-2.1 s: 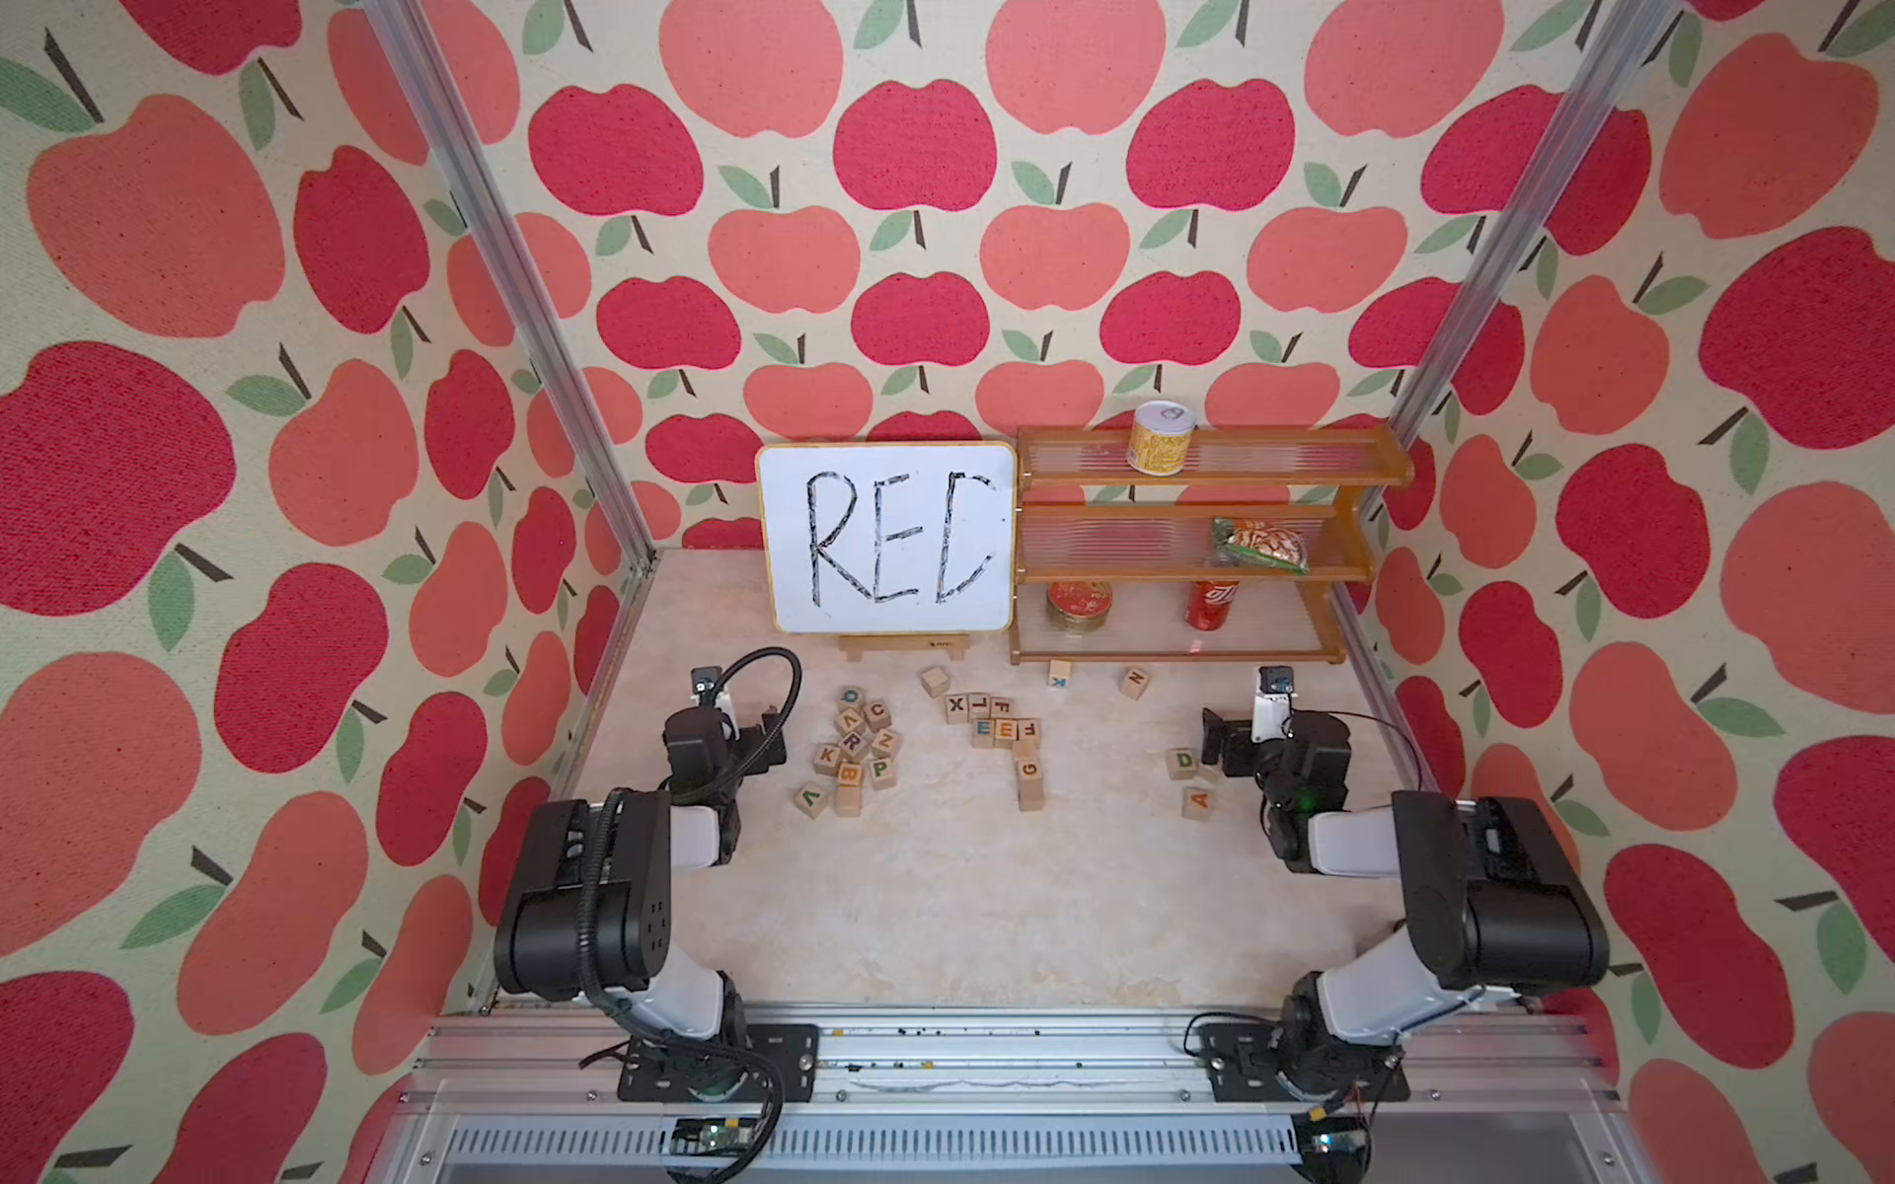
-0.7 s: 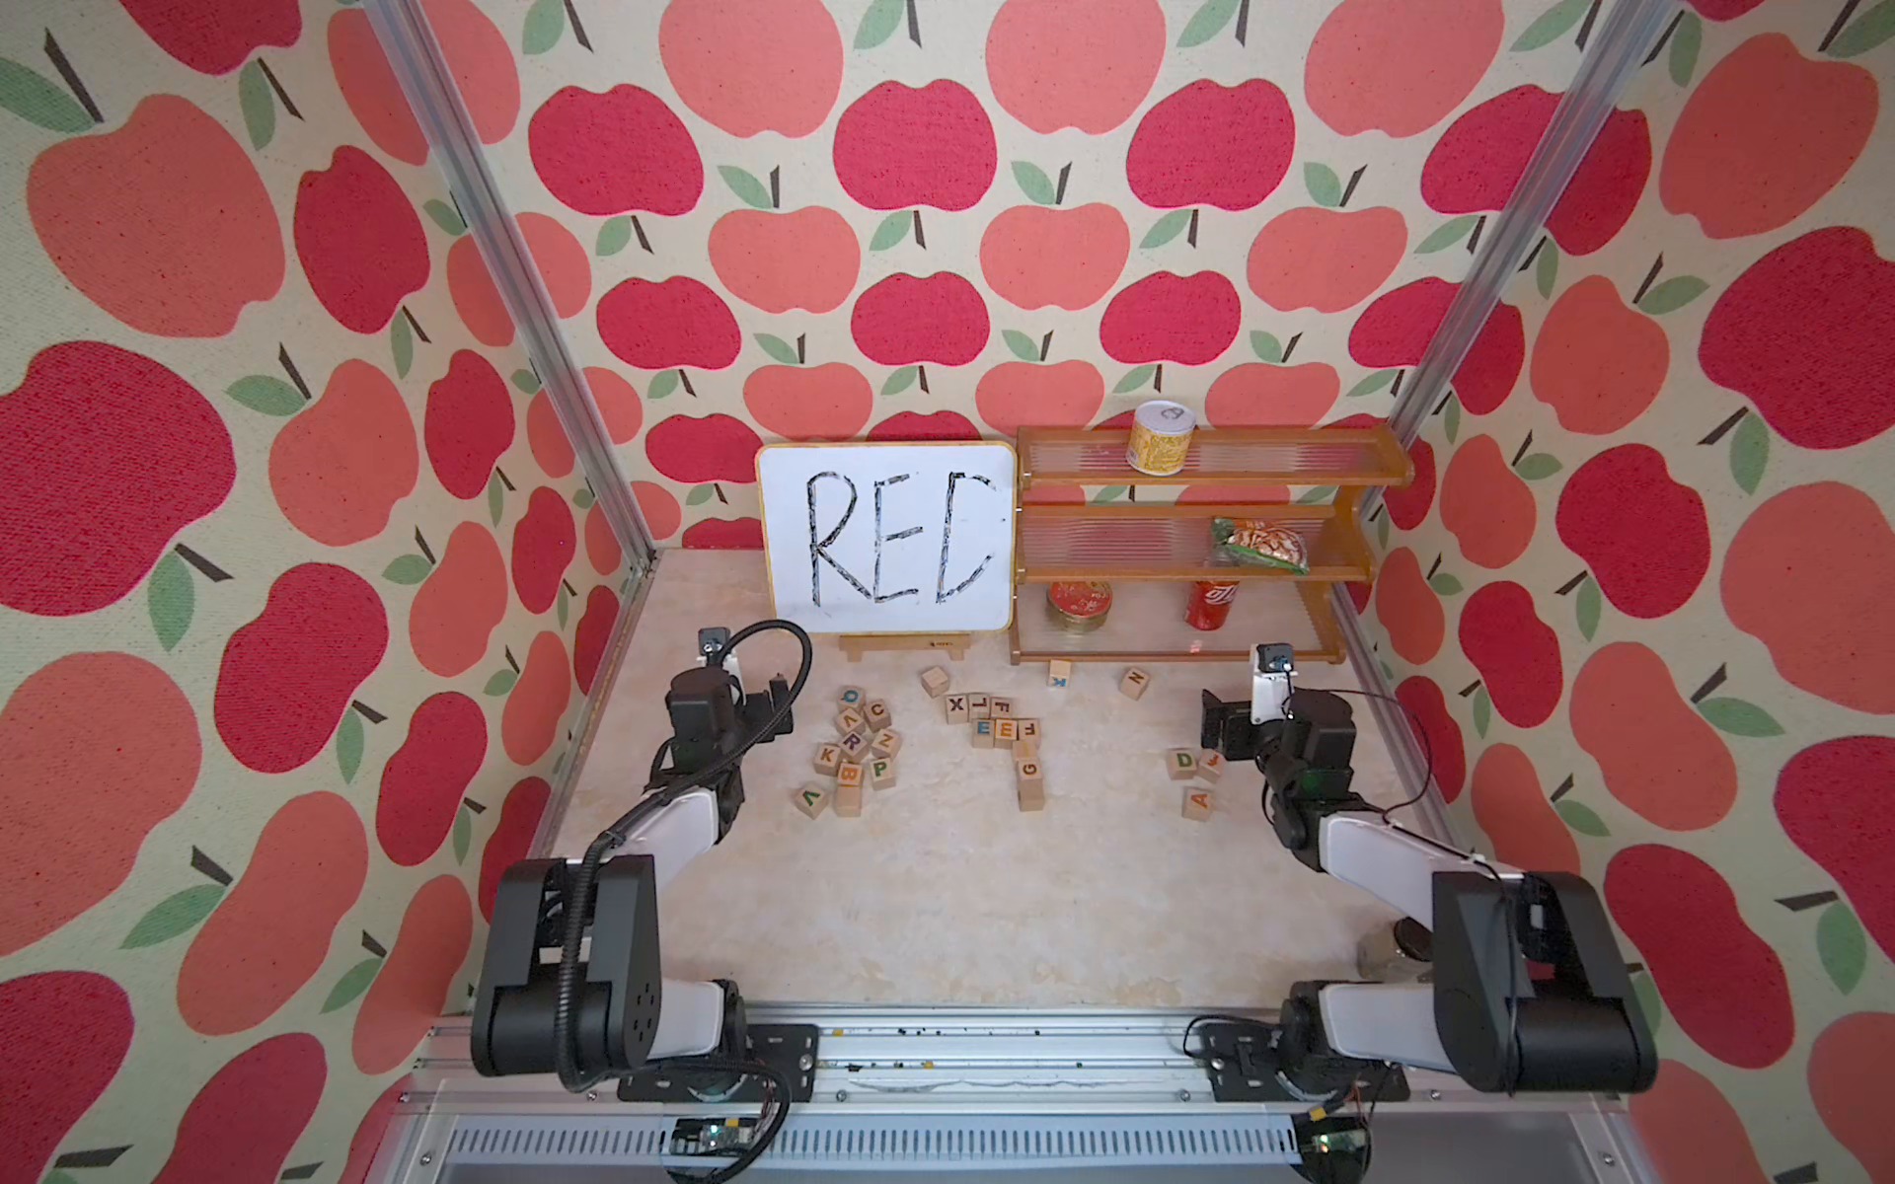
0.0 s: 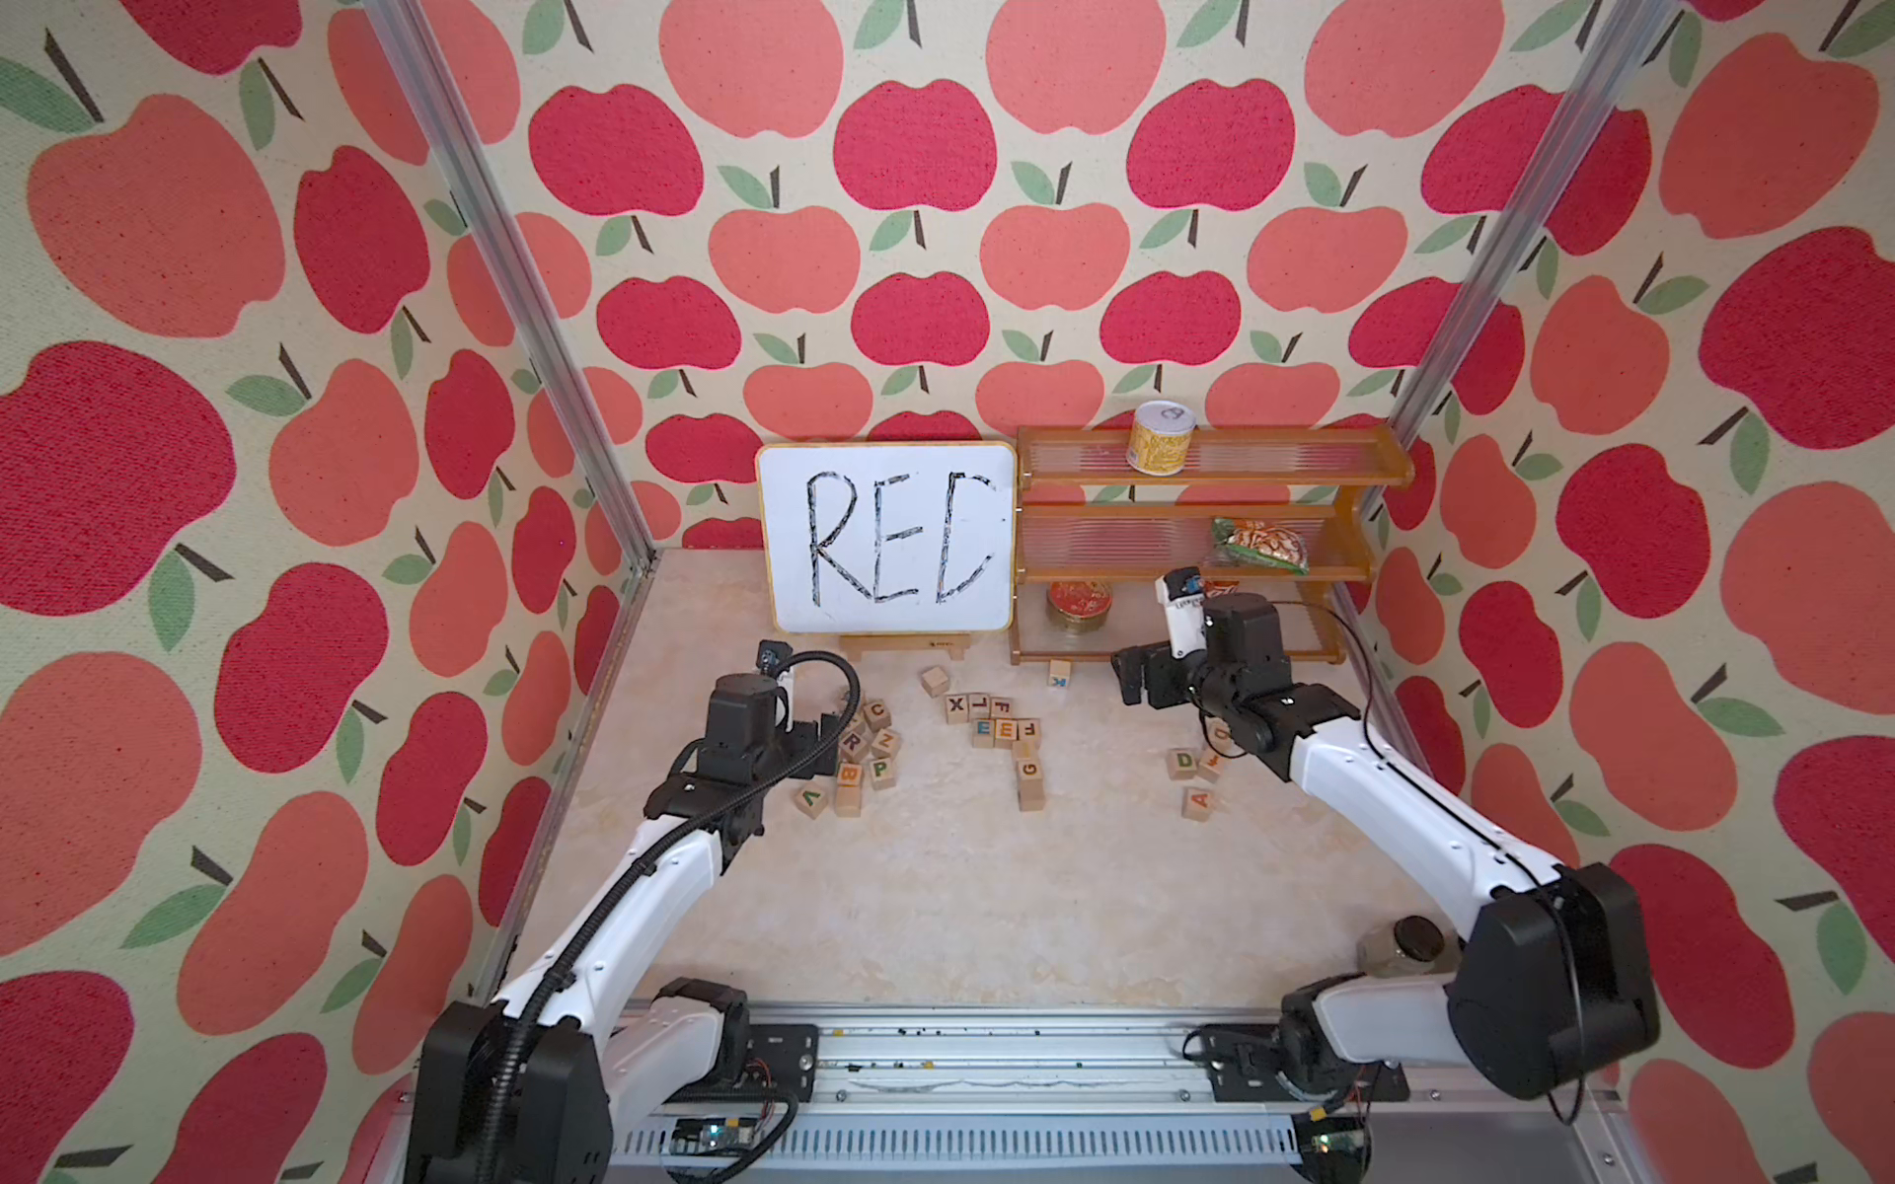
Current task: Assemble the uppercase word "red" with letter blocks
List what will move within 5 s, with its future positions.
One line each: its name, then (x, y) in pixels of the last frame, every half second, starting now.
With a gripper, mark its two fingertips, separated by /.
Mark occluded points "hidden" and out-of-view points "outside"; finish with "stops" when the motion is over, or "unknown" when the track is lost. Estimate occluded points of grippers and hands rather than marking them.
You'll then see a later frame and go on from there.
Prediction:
robot's left gripper: (756, 713)/(831, 721) (785, 729)/(859, 738) (801, 733)/(873, 745) (812, 738)/(876, 757) (827, 743)/(868, 757) (835, 741)/(872, 755) (833, 737)/(868, 751) (843, 730)/(867, 740) (848, 726)/(865, 732) stops
robot's right gripper: (1113, 658)/(1182, 644) (1048, 684)/(1113, 670) (1038, 707)/(1103, 695) (1033, 711)/(1097, 701) (1037, 712)/(1101, 704) (1041, 717)/(1107, 710) (1047, 721)/(1114, 715) (1044, 719)/(1112, 713) (1046, 714)/(1114, 708) (1044, 714)/(1113, 707) (1017, 715)/(1083, 709)

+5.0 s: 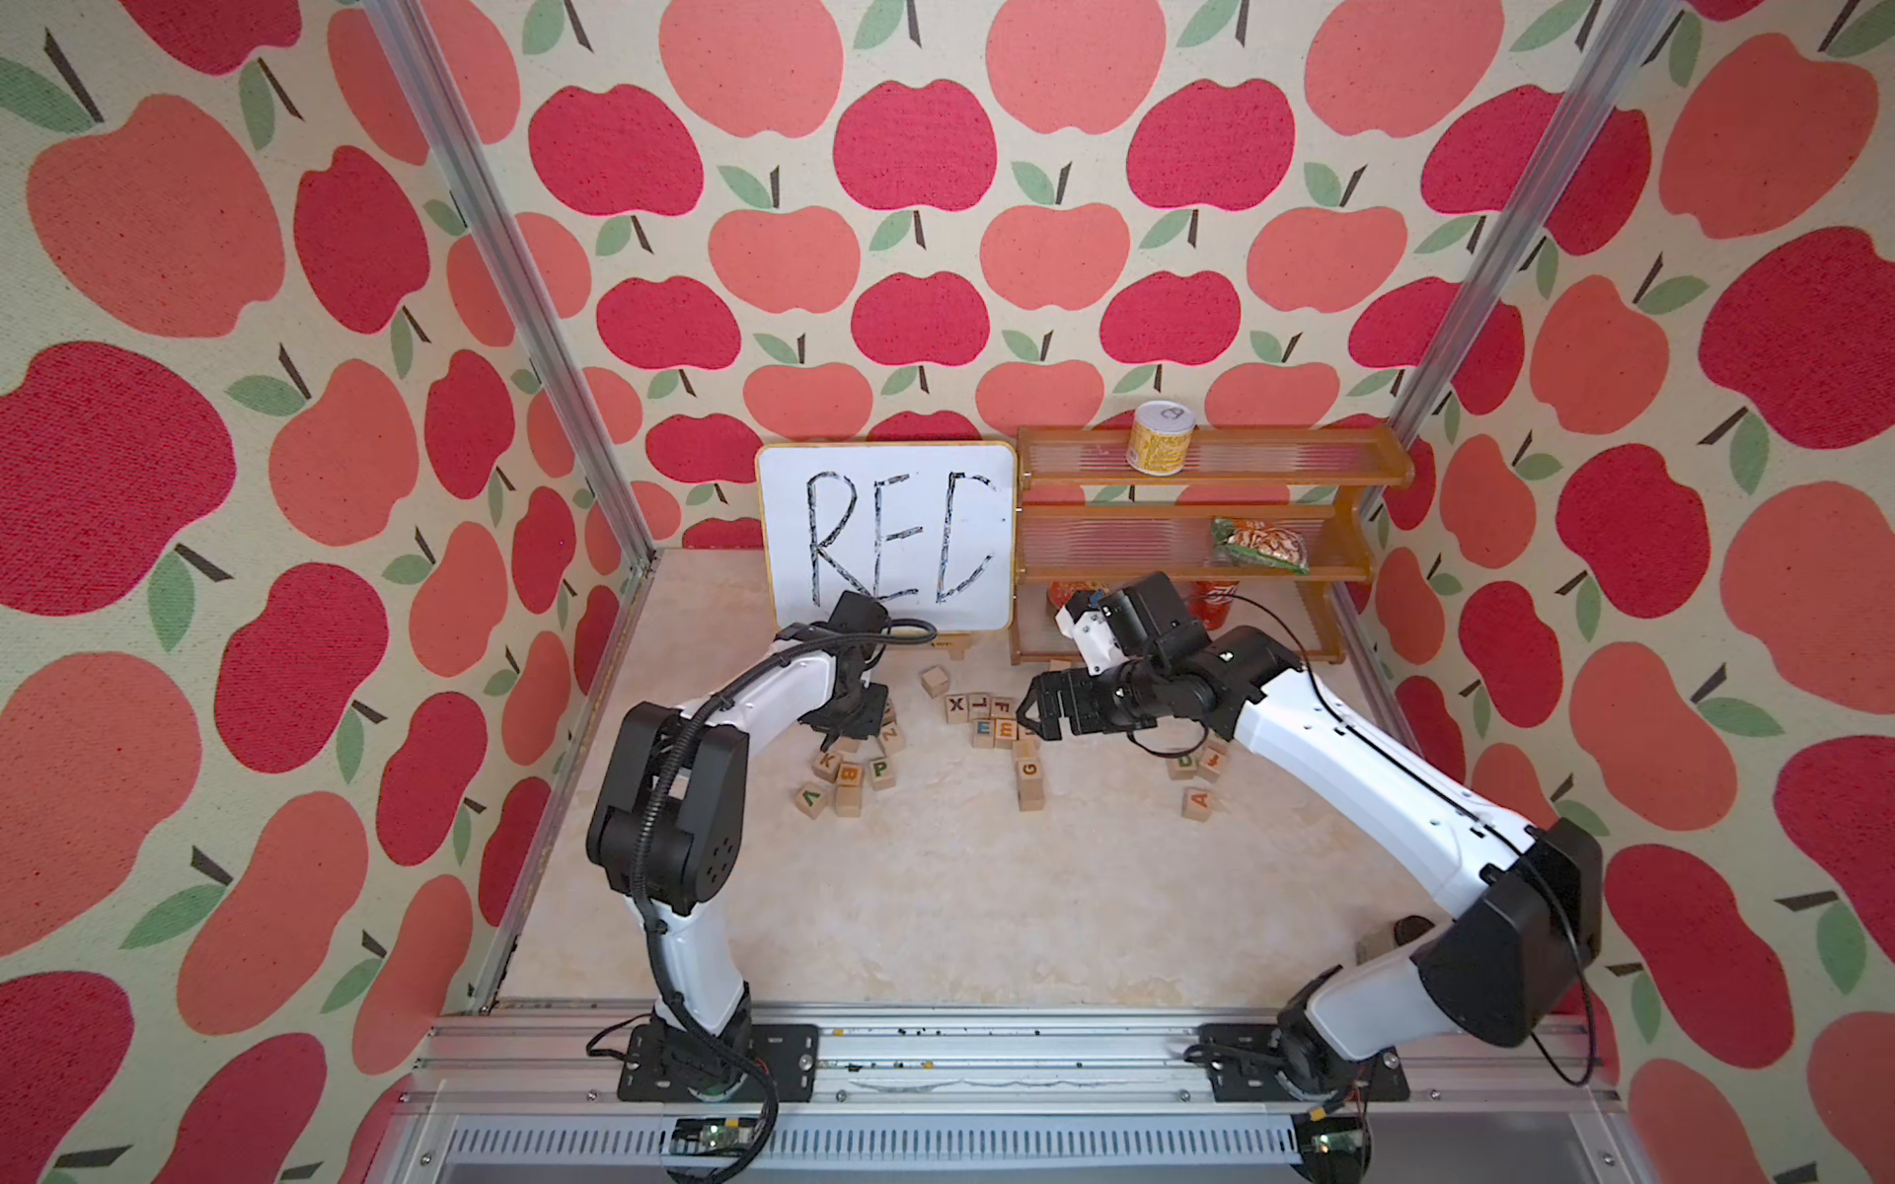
wooden letter R block: (856, 743) (864, 743) hidden hidden hidden hidden hidden hidden hidden (944, 885) (944, 885)
robot's left gripper: (843, 724)/(861, 727) (854, 718)/(873, 721) (886, 757)/(907, 759) (889, 805)/(911, 806) (906, 819)/(927, 819) (920, 839)/(941, 839) (930, 865)/(951, 865) (923, 871)/(960, 871) (896, 867)/(972, 867) (876, 837)/(952, 834) (862, 800)/(940, 799)
robot's right gripper: (1018, 716)/(1084, 711) (1001, 713)/(1065, 705) (1034, 768)/(1098, 759) (1072, 811)/(1136, 803) (1073, 844)/(1138, 834) (1082, 860)/(1147, 852) (1087, 866)/(1151, 860) (1092, 869)/(1157, 864) (1095, 871)/(1160, 866) (1082, 852)/(1150, 844) (1060, 829)/(1129, 816)

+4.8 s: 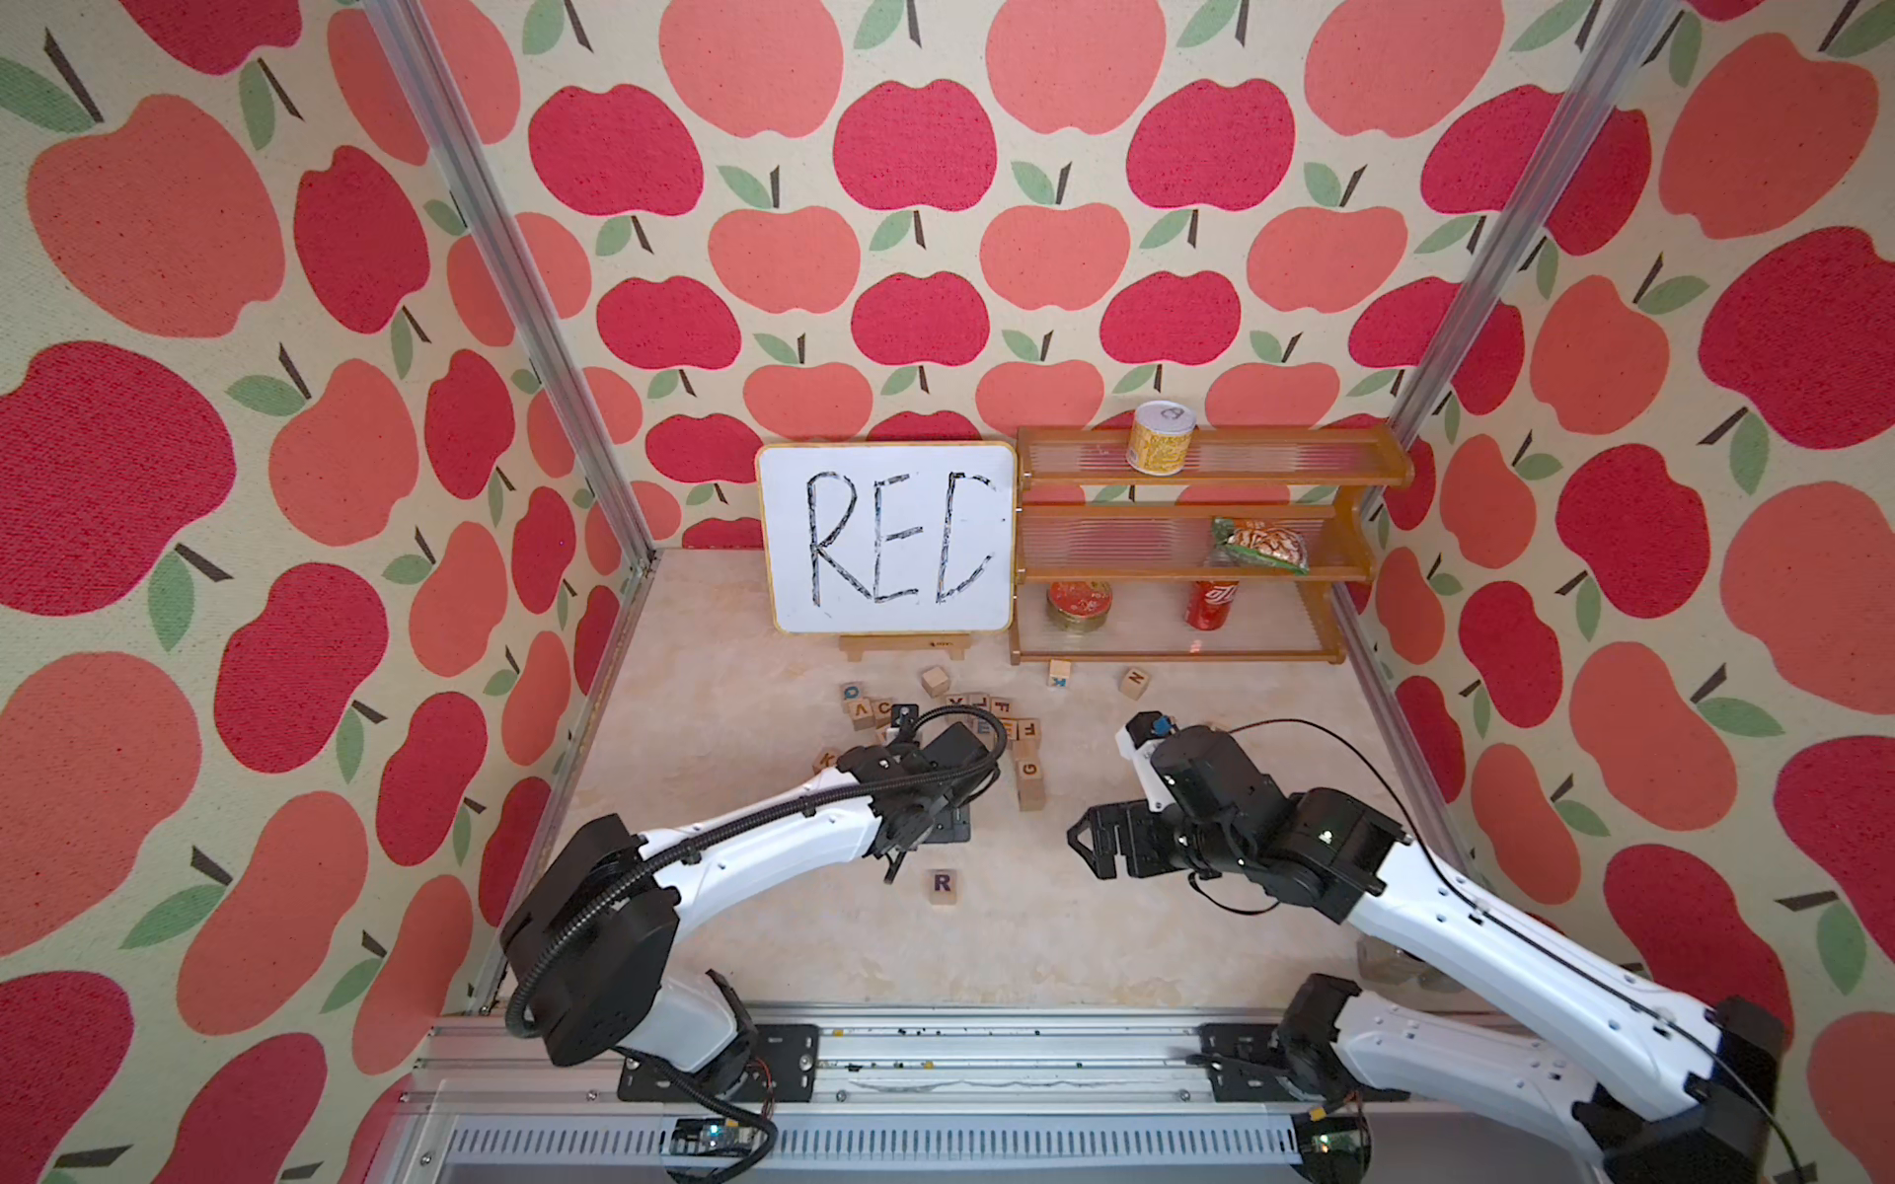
robot's left gripper: (867, 811)/(945, 809) (871, 790)/(948, 792) (904, 776)/(974, 777) (924, 758)/(981, 759) (937, 747)/(989, 750) (951, 733)/(1001, 736) (961, 729)/(993, 731) (969, 729)/(986, 730) (968, 736)/(986, 736) (976, 761)/(995, 762) (980, 792)/(1000, 792)
robot's right gripper: (1069, 837)/(1139, 826) (1053, 813)/(1123, 800) (1047, 788)/(1117, 778) (1040, 768)/(1108, 760) (1057, 760)/(1127, 757) (1071, 750)/(1141, 751) (1078, 747)/(1148, 749) (1076, 749)/(1145, 752) (1078, 759)/(1146, 763) (1079, 784)/(1147, 784) (1086, 811)/(1152, 811)

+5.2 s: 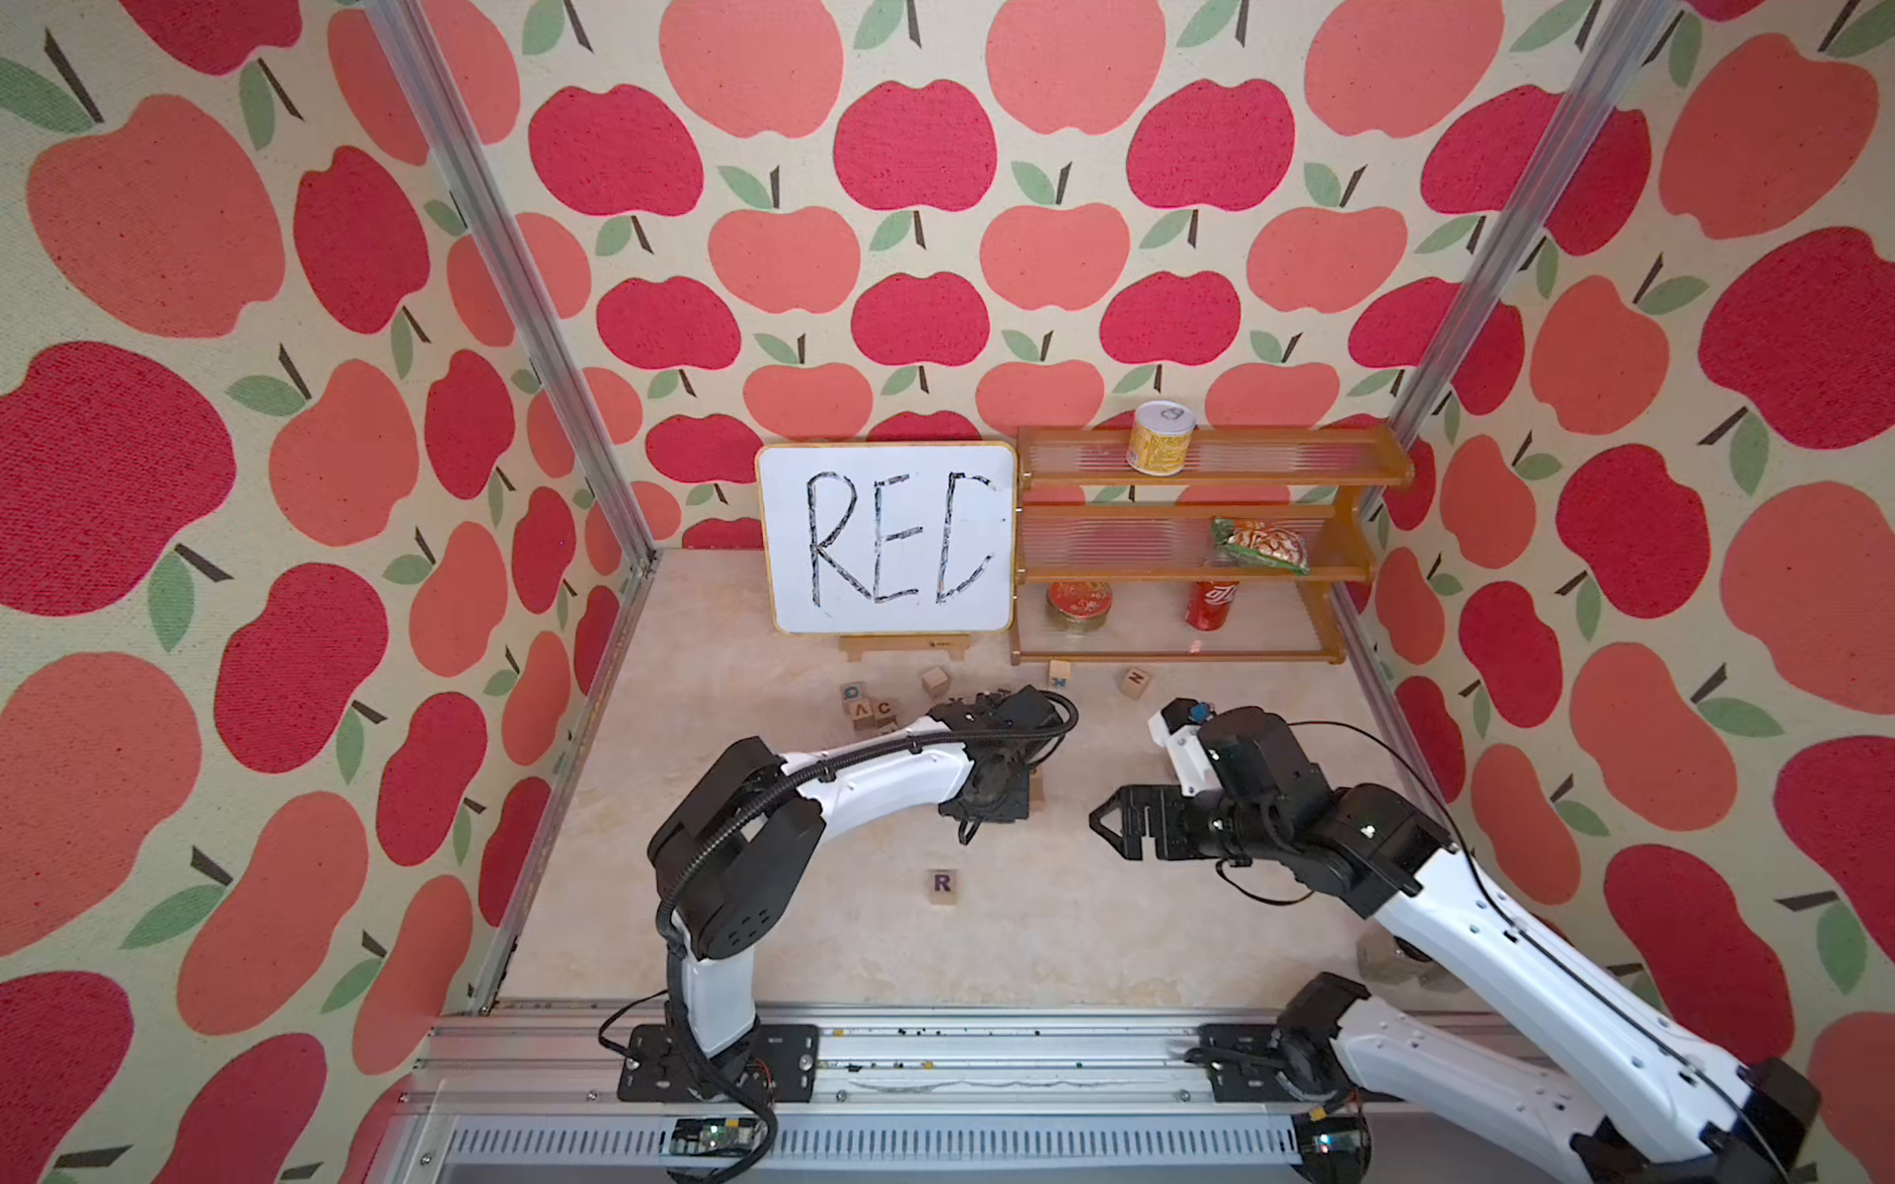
robot's left gripper: (982, 805)/(1001, 806) (991, 840)/(1011, 842) (991, 870)/(1012, 871) (979, 891)/(1000, 891) (979, 892)/(1000, 892) (972, 891)/(1004, 891) (969, 878)/(1007, 880) (960, 847)/(1011, 850) (917, 794)/(998, 795) (891, 773)/(970, 772) (920, 768)/(994, 774)
robot's right gripper: (1091, 820)/(1157, 820) (1096, 853)/(1163, 850) (1093, 877)/(1161, 869) (1105, 890)/(1173, 882) (1109, 893)/(1178, 885) (1110, 892)/(1178, 885) (1110, 891)/(1179, 885) (1099, 888)/(1170, 882) (1078, 841)/(1152, 839) (1093, 798)/(1167, 808) (1121, 780)/(1196, 797)

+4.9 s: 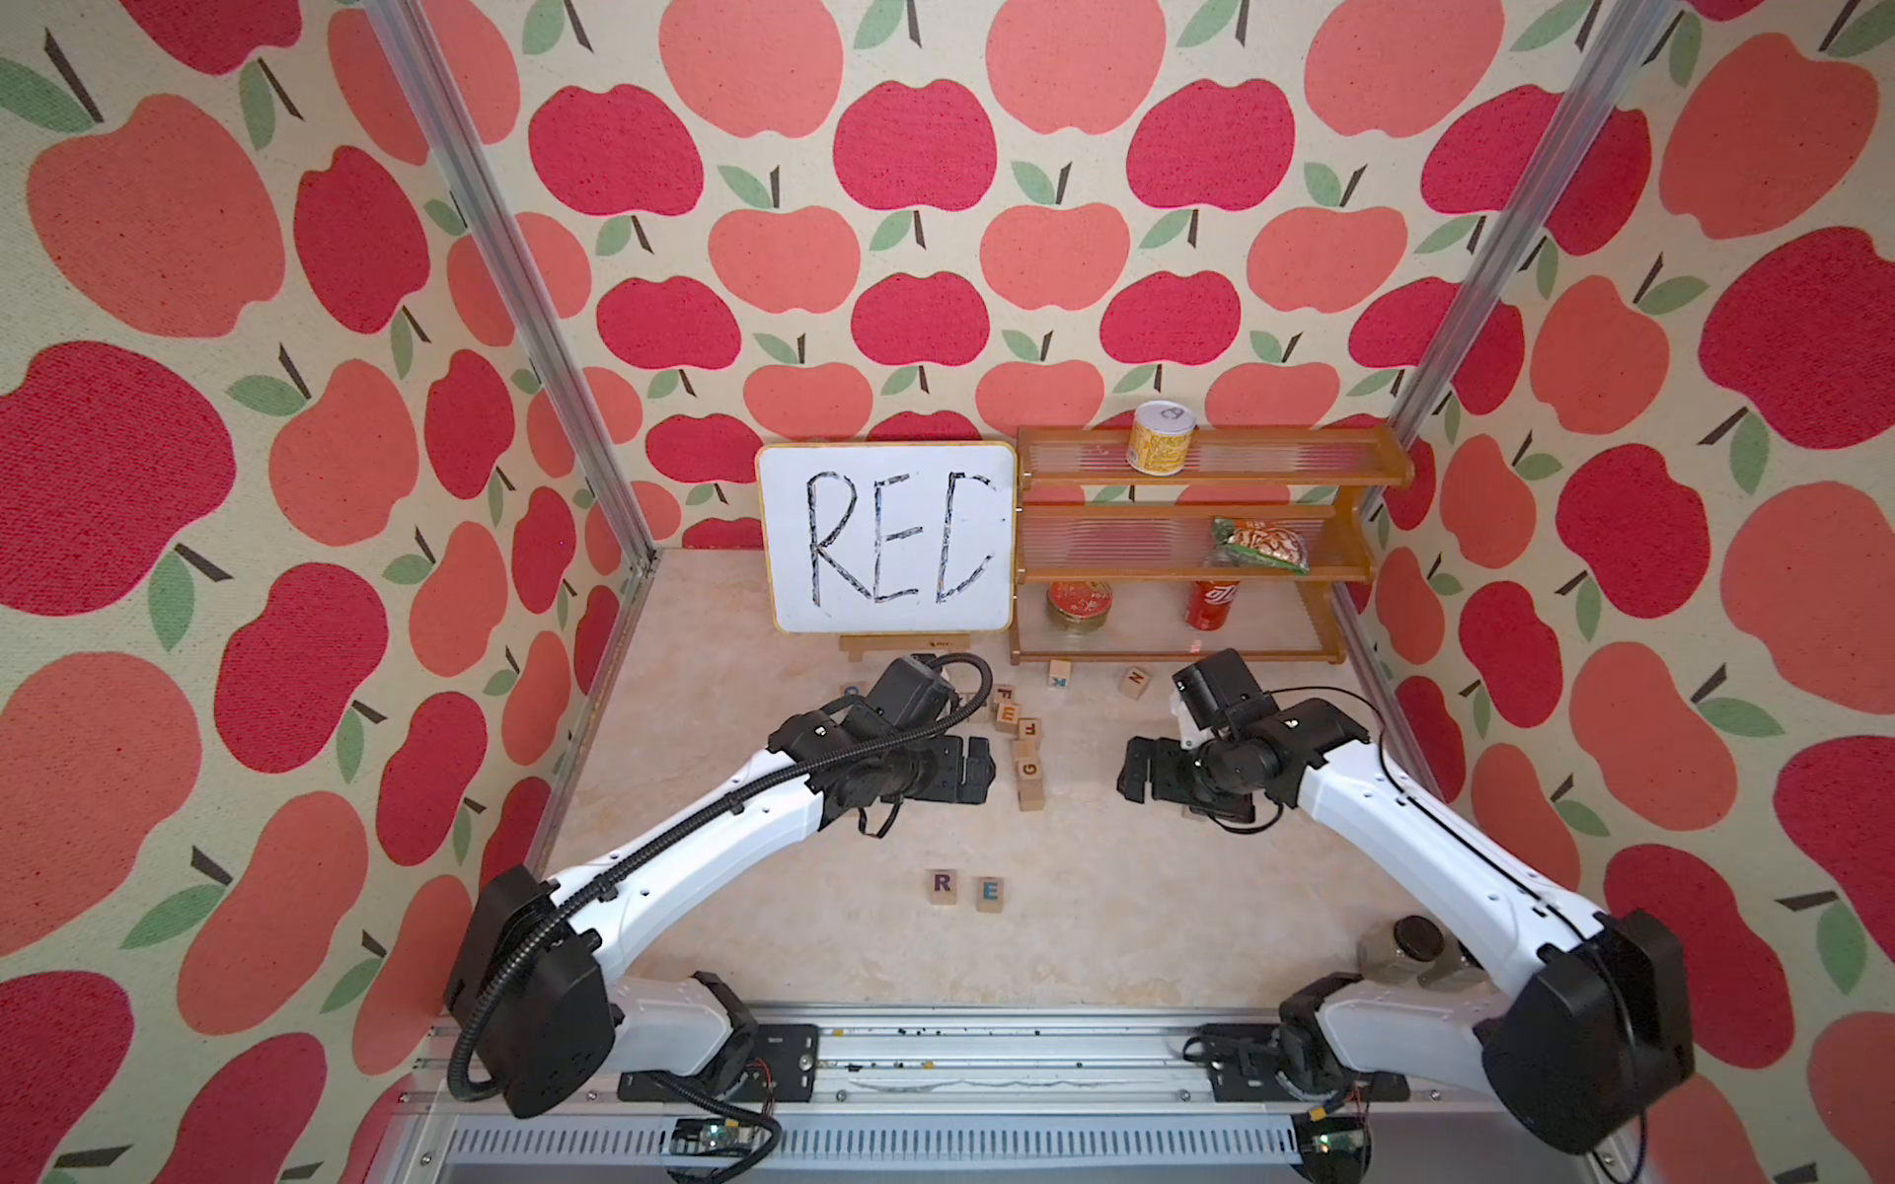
wooden letter D block: hidden (1181, 764) (1181, 764) (1181, 764) (1181, 764) (1180, 764) (1174, 767) (1167, 769) (1151, 768) (1130, 777) (1113, 803)
robot's left gripper: (915, 767)/(990, 772) (950, 768)/(1020, 779) (974, 754)/(1042, 767) (992, 741)/(1059, 756) (994, 732)/(1059, 746) (990, 730)/(1055, 741) (988, 728)/(1053, 739) (980, 741)/(1044, 751) (964, 755)/(1031, 764) (953, 783)/(1022, 795) (951, 813)/(1022, 829)
robot's right gripper: (1119, 785)/(1194, 801) (1138, 751)/(1211, 769) (1139, 726)/(1210, 742) (1144, 726)/(1196, 736) (1145, 736)/(1194, 746) (1147, 746)/(1189, 755) (1162, 761)/(1183, 764) (1152, 763)/(1175, 765) (1138, 761)/(1160, 764) (1114, 773)/(1138, 776) (1097, 795)/(1121, 798)

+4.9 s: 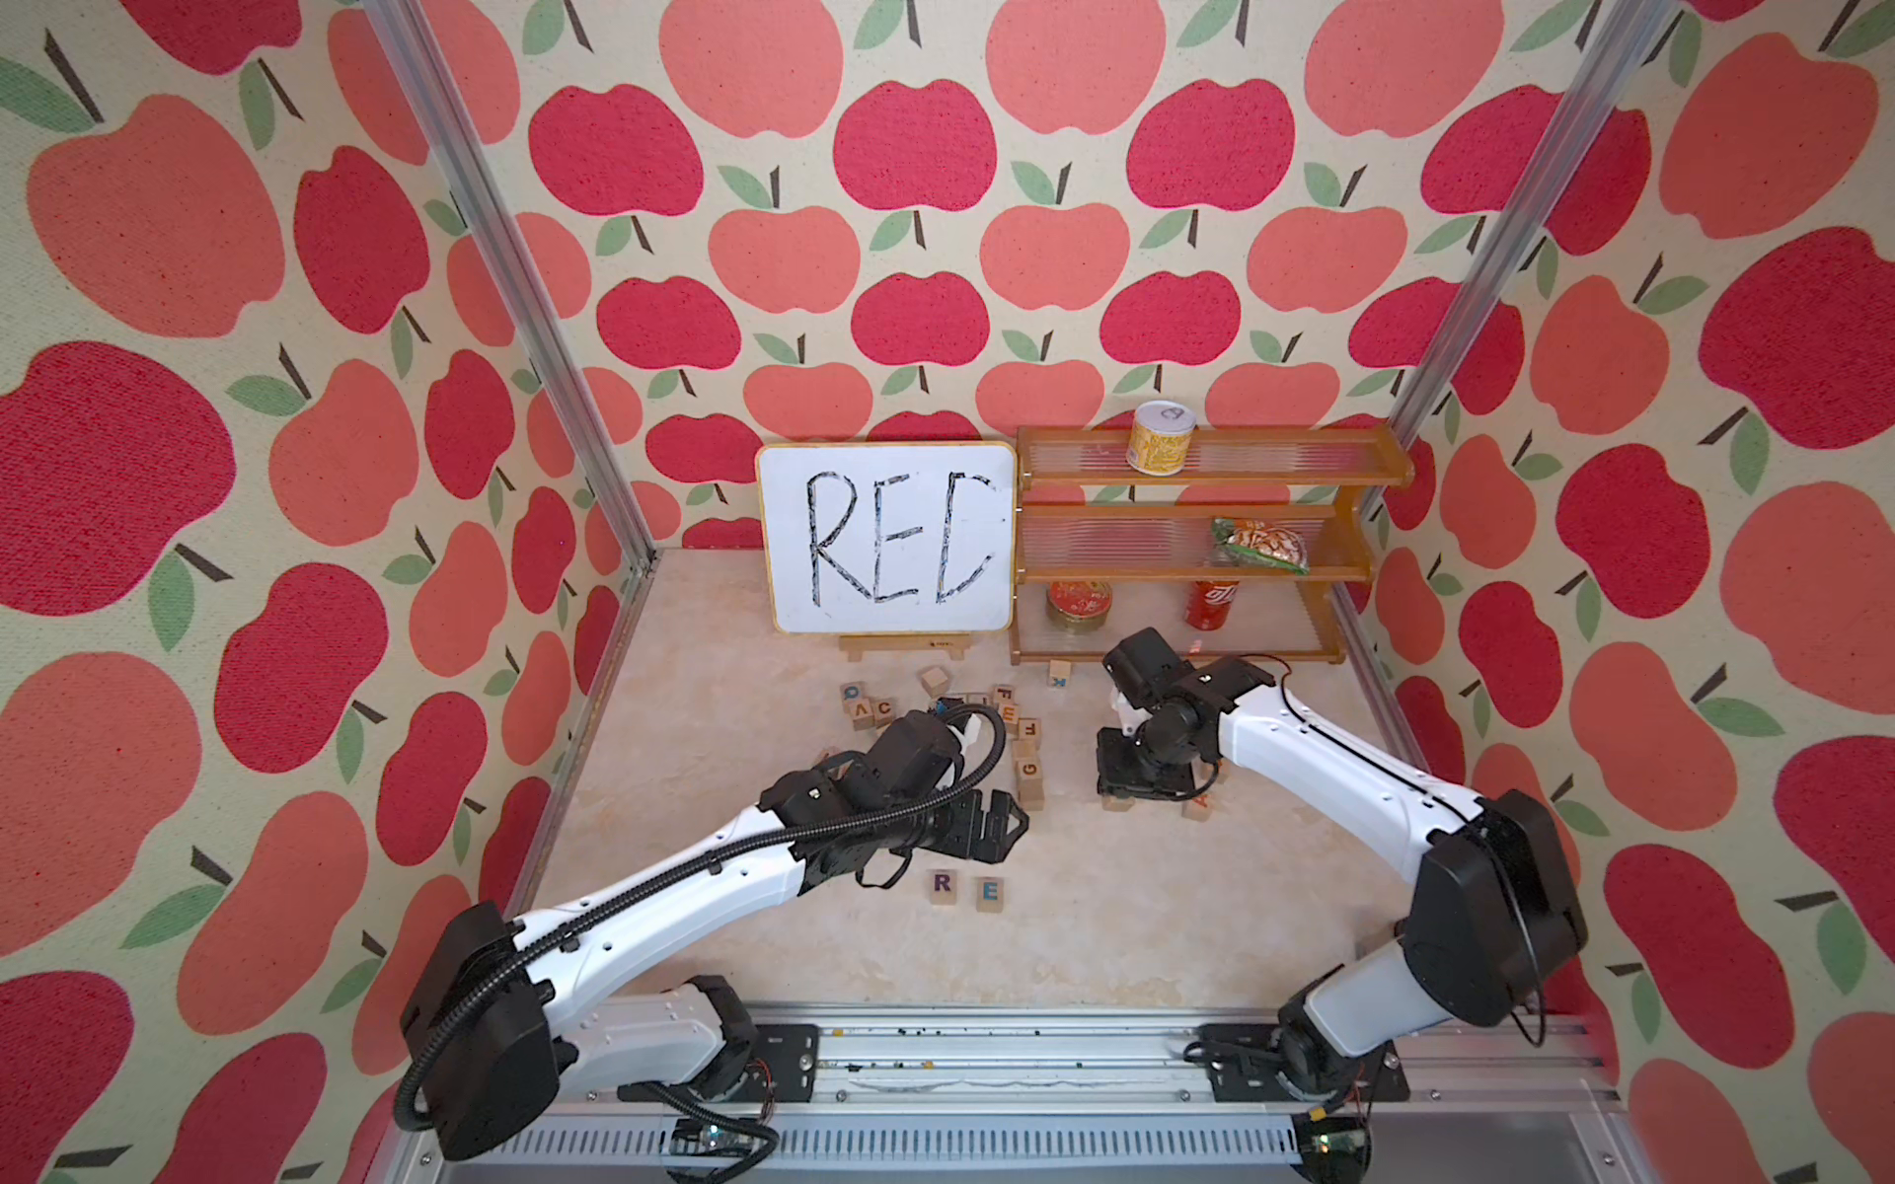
wooden letter D block: (1116, 796) (1099, 829) (1084, 855) (1063, 873) (1045, 885) (1030, 891) stops
robot's left gripper: (951, 808)/(1022, 823) (941, 834)/(1015, 852) (916, 863)/(991, 880) (884, 882)/(960, 896) (870, 886)/(946, 898) (864, 889)/(940, 900) (860, 890)/(936, 901) (856, 890)/(932, 900) (856, 890)/(931, 900) (854, 887)/(930, 897) (838, 863)/(916, 866)
robot's right gripper: (1100, 789)/(1123, 792) (1084, 823)/(1109, 826) (1069, 851)/(1094, 854) (1047, 867)/(1072, 870) (1032, 883)/(1057, 885) (1015, 892)/(1040, 893) (1006, 884)/(1030, 884) (1005, 885)/(1037, 885) (1007, 882)/(1040, 882) (1013, 866)/(1050, 865) (1020, 836)/(1097, 839)

